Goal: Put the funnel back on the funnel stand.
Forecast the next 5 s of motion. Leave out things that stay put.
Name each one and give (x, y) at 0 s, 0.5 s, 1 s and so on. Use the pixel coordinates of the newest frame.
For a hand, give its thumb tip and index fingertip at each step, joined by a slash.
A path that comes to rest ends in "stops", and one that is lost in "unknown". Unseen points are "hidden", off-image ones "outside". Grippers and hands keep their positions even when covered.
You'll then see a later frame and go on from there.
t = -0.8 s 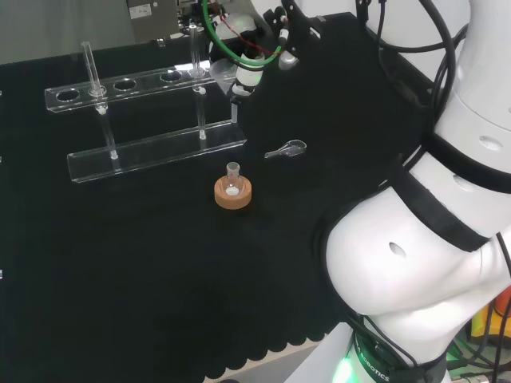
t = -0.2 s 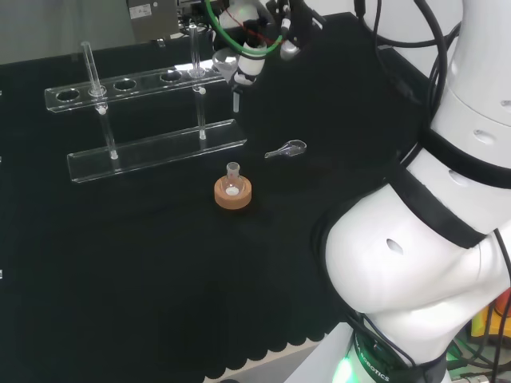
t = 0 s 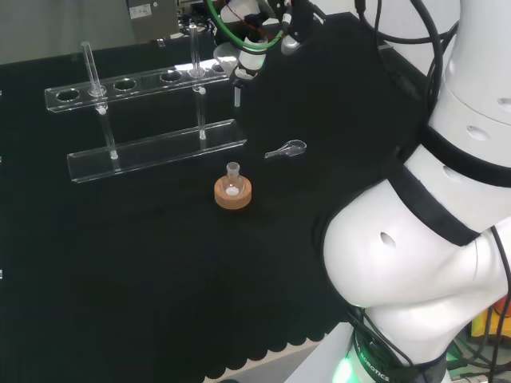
translucent plastic funnel: (236, 67) (239, 51) (237, 30) (229, 3) (225, 18) (222, 26) (220, 34) (223, 38) (224, 43) (225, 49) (224, 49)
five-fingered robot hand: (238, 82)/(235, 73) (240, 67)/(237, 58) (238, 45)/(236, 37) (228, 17)/(226, 10) (224, 31)/(223, 24) (221, 39)/(221, 31) (220, 46)/(219, 38) (223, 52)/(222, 43) (224, 55)/(223, 47) (224, 61)/(224, 53) (224, 63)/(220, 51)

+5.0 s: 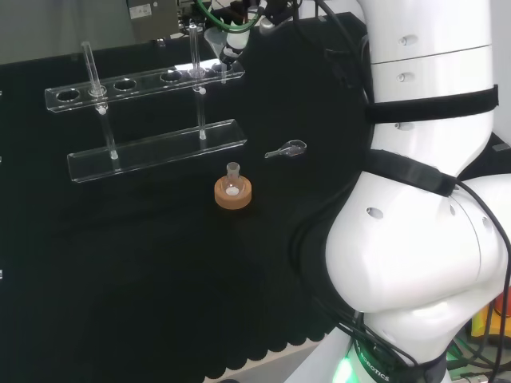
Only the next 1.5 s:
translucent plastic funnel: (224, 49) (222, 61) stops
five-fingered robot hand: (224, 63)/(220, 51) (220, 67)/(218, 52) (223, 63)/(224, 47) (231, 52)/(239, 37)

